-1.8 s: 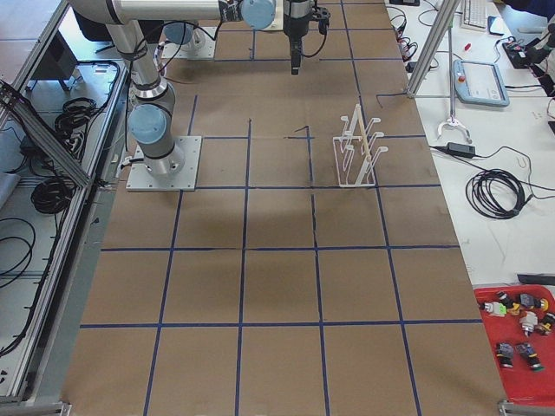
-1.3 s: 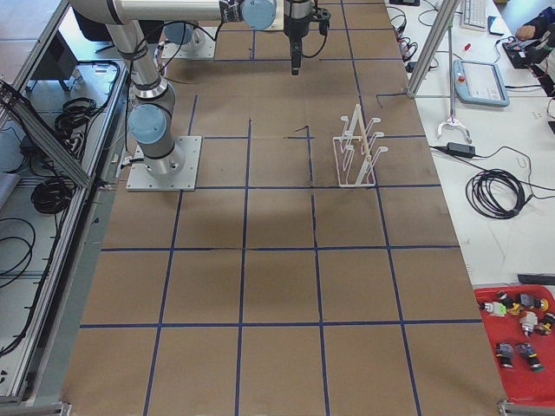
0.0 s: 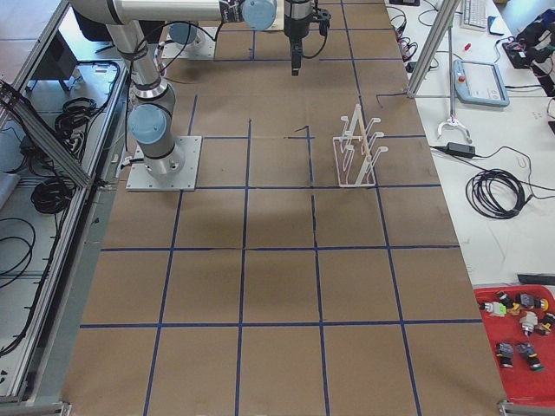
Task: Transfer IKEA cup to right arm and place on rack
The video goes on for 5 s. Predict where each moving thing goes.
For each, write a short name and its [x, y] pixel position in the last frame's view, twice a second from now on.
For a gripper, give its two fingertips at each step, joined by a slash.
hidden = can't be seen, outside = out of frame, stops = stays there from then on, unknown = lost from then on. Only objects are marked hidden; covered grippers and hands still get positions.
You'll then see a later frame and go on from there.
robot's left gripper: outside outside outside outside/[299, 8] [296, 7]/[297, 17] [294, 11]/[295, 21] [294, 14]/[295, 21] [296, 14]/[296, 14] outside outside outside
robot's right gripper: [294, 58]/[295, 75] [296, 56]/[297, 72] [297, 55]/[298, 72] [302, 56]/[301, 74] [320, 35]/[314, 57] [335, 23]/[326, 48] [332, 14]/[321, 39] [321, 6]/[311, 30] stops

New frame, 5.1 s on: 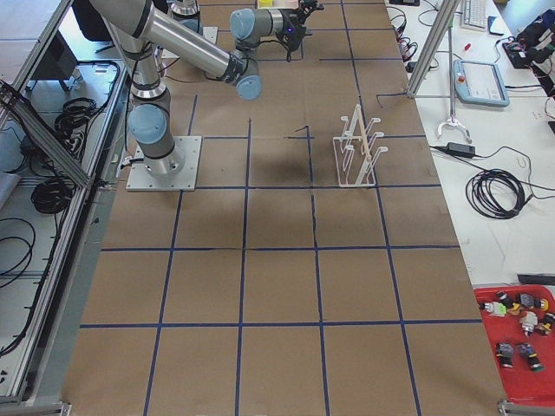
light blue cup: hidden [343, 0] [339, 7] [334, 15] [329, 24] [328, 27] stops
robot's left gripper: outside outside [328, 4]/[328, 4] [325, 21]/[324, 21] [321, 23]/[321, 23] [318, 23]/[318, 23] stops
robot's right gripper: [323, 10]/[312, 32] [323, 11]/[312, 33] [324, 16]/[312, 37] [324, 19]/[311, 39] [324, 19]/[311, 39] [332, 19]/[317, 38] [333, 22]/[318, 41] [333, 22]/[318, 41] [334, 21]/[320, 39] stops

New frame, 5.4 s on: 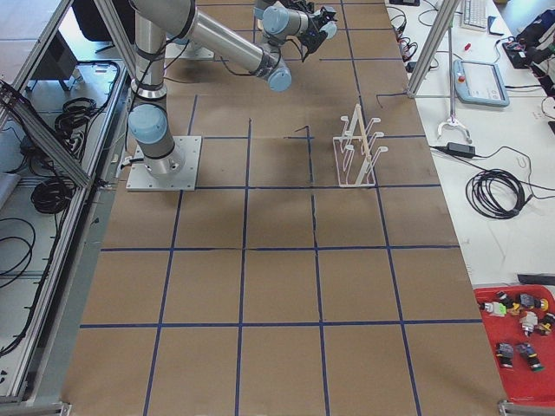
light blue cup: [327, 29] [327, 28] [328, 28] [329, 28] [330, 28] [331, 28] [345, 31] [363, 51] [377, 72] [383, 86] [389, 99]
robot's left gripper: [316, 23]/[316, 23] [316, 23]/[316, 23] [317, 22]/[316, 22] [319, 20]/[315, 21] [323, 17]/[309, 20] [326, 2]/[311, 5] [337, 0]/[327, 1] outside/[352, 2] [342, 1]/[344, 9] outside outside
robot's right gripper: [335, 21]/[321, 39] [335, 22]/[323, 37] [335, 22]/[325, 35] [336, 20]/[325, 34] [336, 20]/[325, 34] [337, 20]/[327, 34] [355, 24]/[345, 40] [369, 41]/[365, 60] [385, 69]/[386, 87] [401, 82]/[406, 96] [398, 94]/[405, 107]

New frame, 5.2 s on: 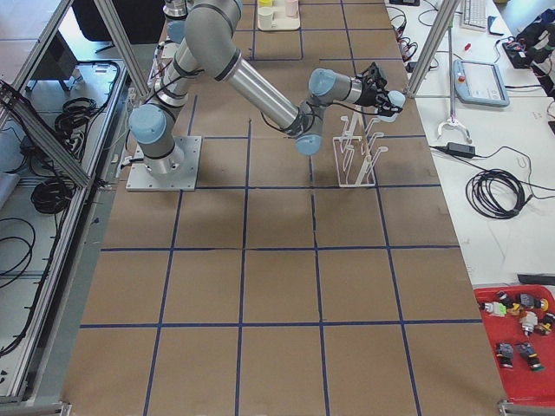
light blue cup: [392, 106] [386, 113] [380, 120] [374, 127] stops
robot's left gripper: outside outside outside outside/[267, 0] [265, 7]/[267, 16] [264, 13]/[265, 23] [266, 16]/[267, 23] [268, 16]/[268, 16] [275, 1]/[275, 1] outside outside
robot's right gripper: [394, 98]/[400, 111] [387, 102]/[393, 116] [385, 102]/[391, 116] [384, 98]/[392, 116] [387, 86]/[395, 104] [387, 64]/[395, 84] [378, 31]/[384, 53] [358, 14]/[360, 40] [349, 9]/[343, 36] [347, 16]/[337, 40] [347, 18]/[335, 40]

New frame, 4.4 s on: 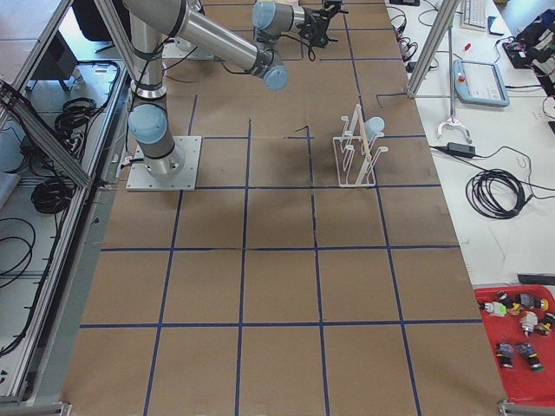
cream white cup: hidden hidden hidden hidden hidden [336, 7] [332, 13] [329, 17] stops
robot's left gripper: outside outside outside outside outside [323, 2]/[323, 2] [317, 9]/[317, 9] stops
robot's right gripper: [347, 15]/[338, 39] [347, 18]/[335, 40] [347, 19]/[335, 41] [345, 20]/[333, 41] [341, 18]/[327, 37] [341, 16]/[327, 35] [339, 17]/[325, 36] [337, 14]/[323, 33] [337, 11]/[324, 30] stops

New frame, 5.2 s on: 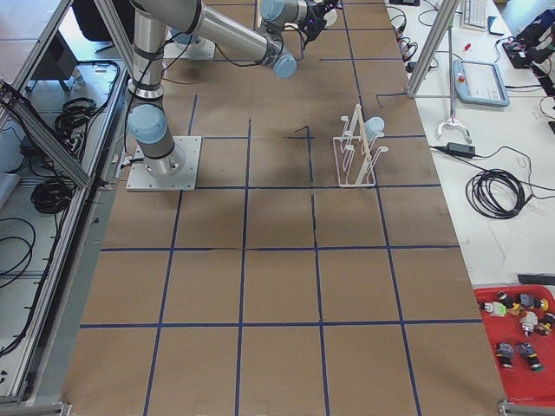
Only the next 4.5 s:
cream white cup: [329, 16] [329, 16] [329, 16] [329, 17] [331, 17] [332, 17] [350, 36] [370, 57] [385, 79] [398, 101]
robot's left gripper: [316, 9]/[316, 9] [316, 8]/[316, 8] [317, 8]/[316, 8] [322, 5]/[309, 7] outside outside outside/[328, 1] outside/[326, 6] outside/[315, 0] outside
robot's right gripper: [340, 10]/[327, 28] [339, 13]/[330, 25] [339, 13]/[331, 25] [340, 13]/[331, 24] [340, 13]/[331, 24] [350, 19]/[341, 30] [370, 34]/[362, 49] [386, 57]/[382, 74] [404, 72]/[403, 88] [418, 93]/[420, 107]

